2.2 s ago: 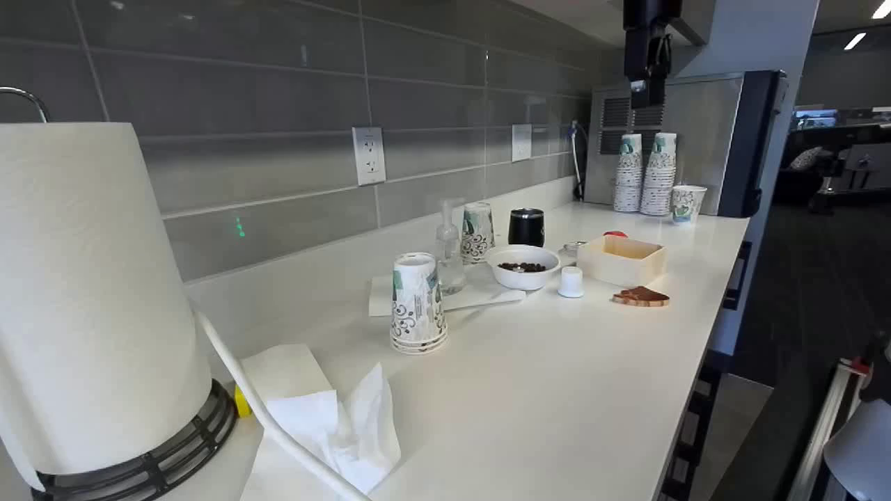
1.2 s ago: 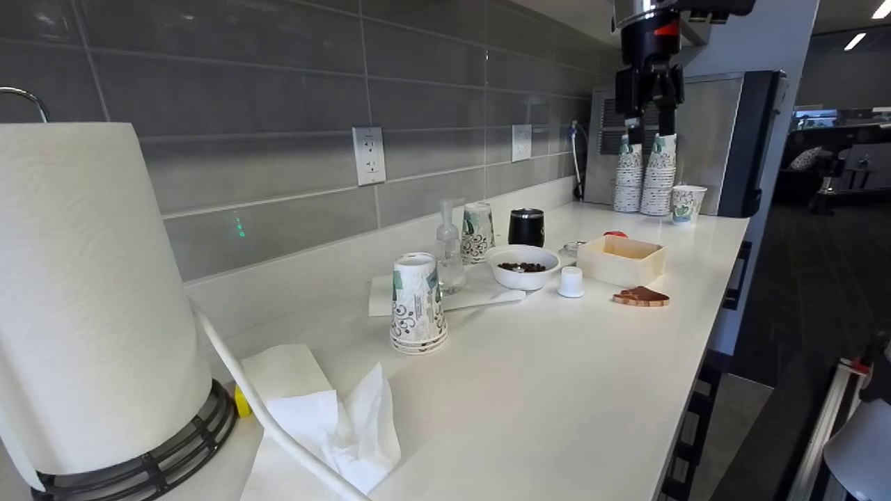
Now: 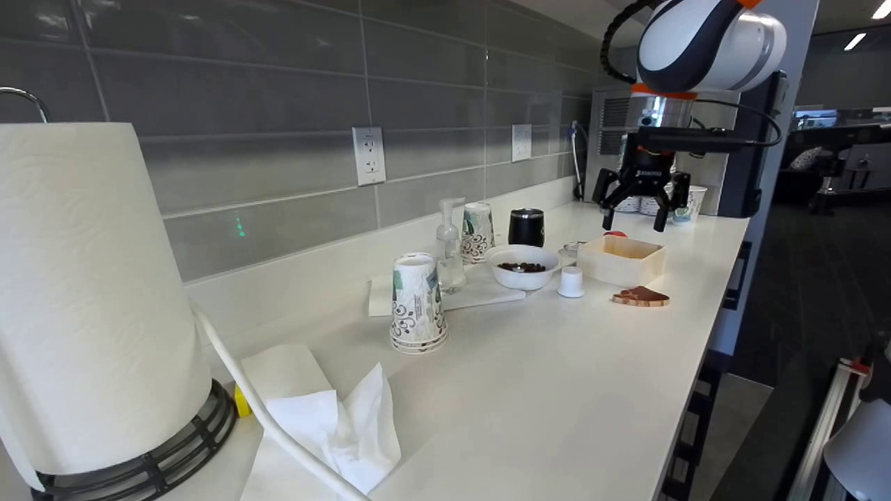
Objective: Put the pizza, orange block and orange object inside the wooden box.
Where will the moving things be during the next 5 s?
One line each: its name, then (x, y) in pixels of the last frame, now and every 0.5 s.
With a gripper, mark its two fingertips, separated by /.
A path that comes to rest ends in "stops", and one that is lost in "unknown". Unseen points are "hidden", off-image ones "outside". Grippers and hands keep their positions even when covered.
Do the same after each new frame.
gripper: (656, 230)/(609, 229) (651, 257)/(604, 255) (657, 269)/(609, 267) (656, 281)/(609, 278) (655, 292)/(608, 289) (654, 294)/(606, 292) (651, 282)/(603, 278) (658, 279)/(606, 274) (661, 276)/(609, 270) (661, 284)/(611, 277) (661, 296)/(612, 290)

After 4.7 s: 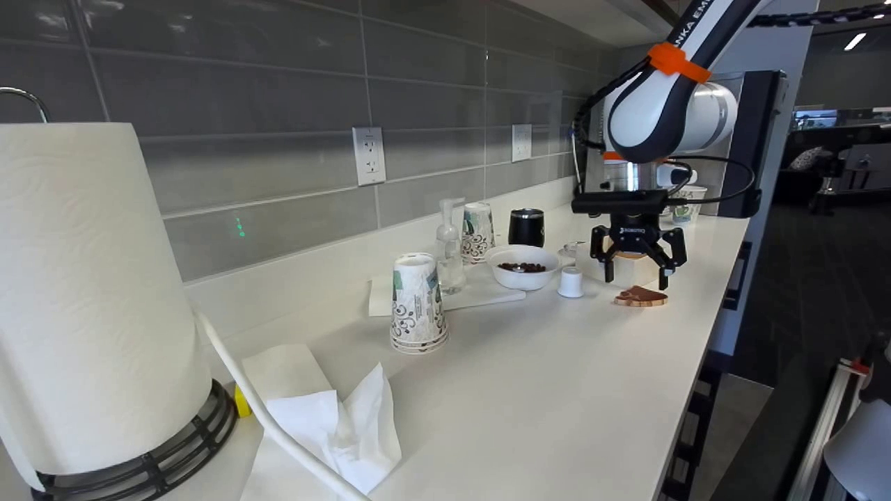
toy pizza slice: (640, 296) (640, 296) (639, 296) (638, 296) (636, 295) (633, 291) (625, 285) (609, 272) (627, 257) (639, 239) (650, 220)
gripper: (661, 287)/(611, 281) (661, 301)/(612, 294) (663, 304)/(616, 296) (664, 303)/(618, 294) (655, 306)/(620, 297) (653, 305)/(624, 297) (633, 291)/(609, 283) (617, 280)/(592, 271) (639, 261)/(609, 257) (684, 219)/(650, 217) (703, 197)/(669, 195)

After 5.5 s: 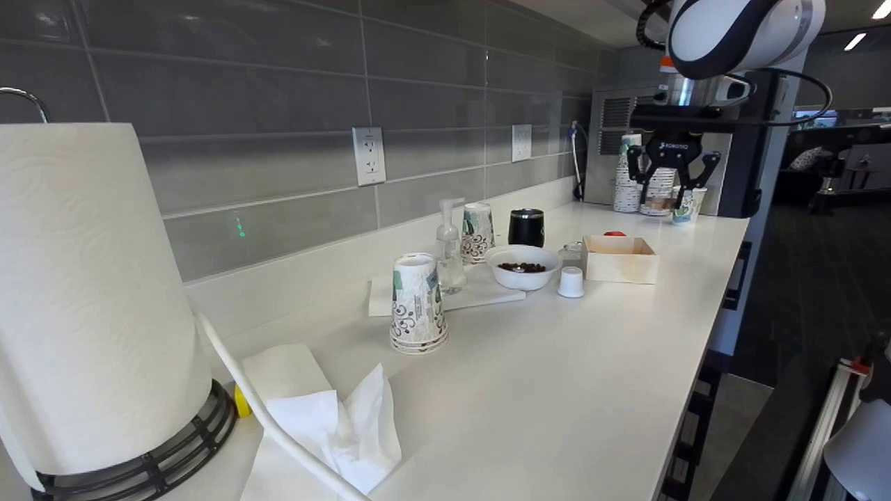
toy pizza slice: (660, 203) (641, 232) (630, 243) (626, 239) hidden hidden hidden hidden hidden hidden hidden
gripper: (676, 206)/(646, 202) (649, 243)/(621, 238) (642, 251)/(615, 245) (639, 243)/(613, 237) (635, 244)/(609, 237) (646, 245)/(605, 234) (659, 229)/(618, 217) (679, 224)/(639, 212) (689, 236)/(652, 222) (675, 242)/(641, 229) (666, 254)/(633, 242)

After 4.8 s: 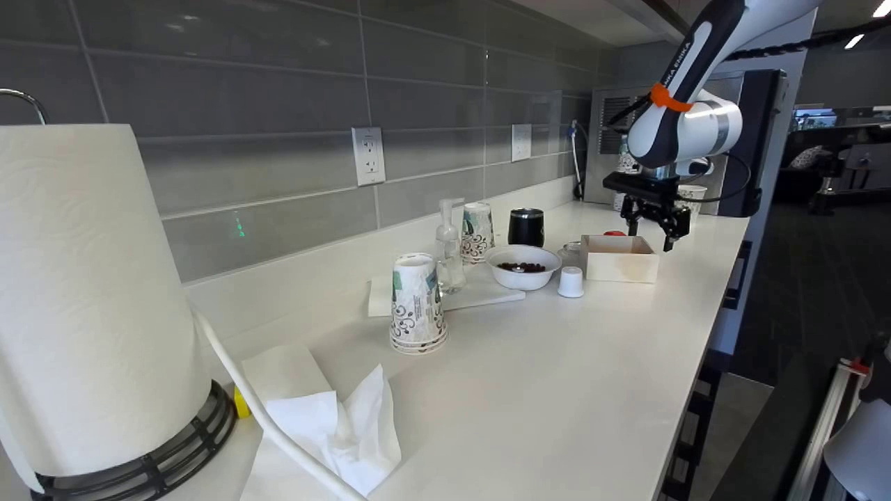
orange block: hidden hidden hidden (638, 235) (630, 216) (605, 211) hidden hidden hidden hidden hidden
gripper: (666, 249)/(633, 236) (666, 259)/(633, 247) (654, 261)/(629, 252) (646, 252)/(631, 246) (644, 222)/(628, 218) (607, 211)/(589, 207) (624, 229)/(603, 226) (650, 232)/(615, 227) (673, 215)/(631, 207) (664, 209)/(624, 201) (649, 219)/(611, 213)

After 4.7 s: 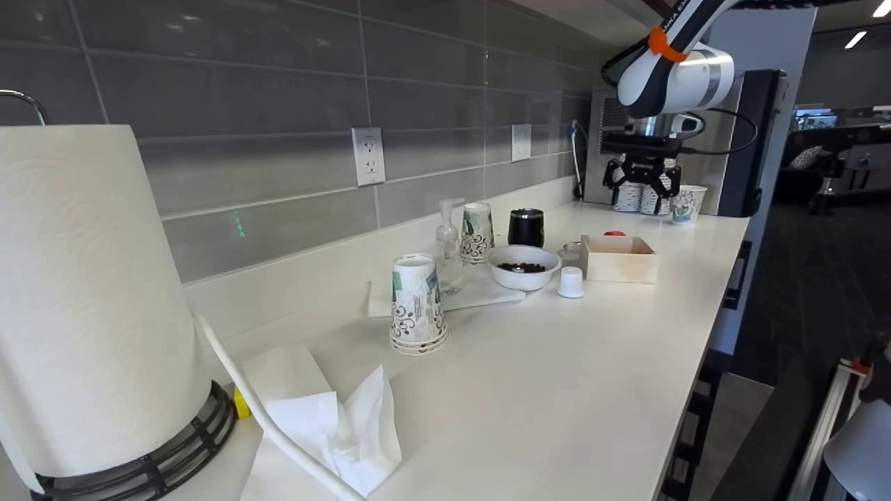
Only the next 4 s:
rounded orange object: (614, 241) (614, 241) (614, 241) (613, 240) (621, 227) (606, 201) (611, 200) (612, 225) (606, 252)
gripper: (656, 211)/(616, 204) (645, 224)/(608, 218) (635, 233)/(601, 228) (623, 246)/(603, 243) (631, 236)/(617, 234) (614, 205)/(600, 203) (618, 201)/(601, 199) (636, 219)/(613, 217) (651, 217)/(607, 211)

